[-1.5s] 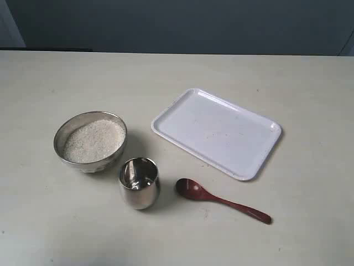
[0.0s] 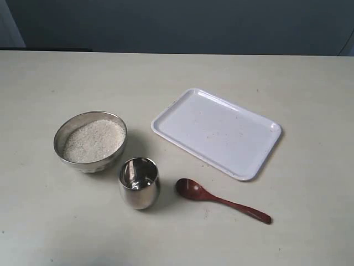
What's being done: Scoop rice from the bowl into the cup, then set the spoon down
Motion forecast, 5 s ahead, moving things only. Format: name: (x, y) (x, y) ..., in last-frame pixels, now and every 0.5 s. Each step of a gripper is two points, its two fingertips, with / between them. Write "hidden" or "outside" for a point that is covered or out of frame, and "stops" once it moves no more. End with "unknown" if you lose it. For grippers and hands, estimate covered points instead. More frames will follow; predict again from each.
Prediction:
dark red wooden spoon: (220, 200) (220, 200) (220, 200) (220, 200) (220, 200) (220, 200) (220, 200) (220, 202) (220, 200) (235, 190) (226, 129)
robot's right gripper: outside outside outside outside (284, 173)/(291, 158) (252, 197)/(257, 182) (250, 226)/(258, 201) (244, 230)/(251, 210) (247, 233)/(251, 224) (268, 225)/(270, 214) (273, 133)/(273, 121)

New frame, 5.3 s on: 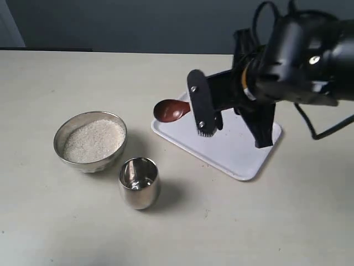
dark red wooden spoon: (205, 103) (131, 83) (119, 116) (115, 126) (114, 130) (112, 136) (107, 125) (125, 127) (137, 124) (144, 128) (164, 146)
robot's right gripper: (239, 104)/(236, 93) (164, 72)/(160, 62) (147, 92)/(140, 84) (144, 90)/(137, 83) (139, 106)/(133, 98) (143, 120)/(138, 111) (140, 122)/(137, 113) (170, 131)/(168, 122) (176, 127)/(175, 117) (172, 115)/(173, 104) (212, 159)/(211, 147)

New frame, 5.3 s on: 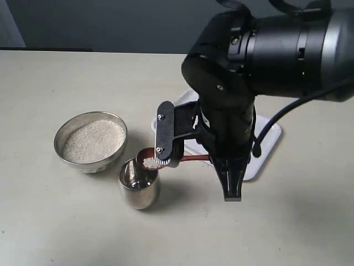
dark red wooden spoon: (185, 158) (180, 152) (172, 155) (177, 151) (167, 159) (173, 163) (173, 151) (175, 153) (175, 155) (173, 151) (171, 153)
robot's right gripper: (229, 167)/(228, 155) (221, 163)/(221, 151) (214, 165)/(214, 153) (217, 159)/(217, 146) (208, 169)/(208, 157) (217, 176)/(218, 163) (216, 156)/(216, 144) (220, 161)/(220, 148) (217, 160)/(216, 148) (214, 154)/(213, 142) (215, 156)/(214, 144)

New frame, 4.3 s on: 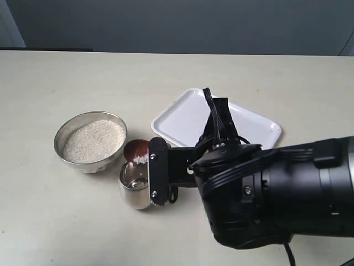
dark red wooden spoon: (174, 151) (172, 152) (170, 154) (172, 151) (203, 128) (229, 121) (225, 128) stops
robot's right gripper: (216, 158)/(215, 146) (214, 154)/(214, 142) (212, 159)/(211, 147) (214, 154)/(213, 142) (244, 139)/(248, 128) (254, 141)/(262, 135) (243, 157)/(250, 151) (237, 158)/(247, 147) (308, 116)/(320, 110) outside outside

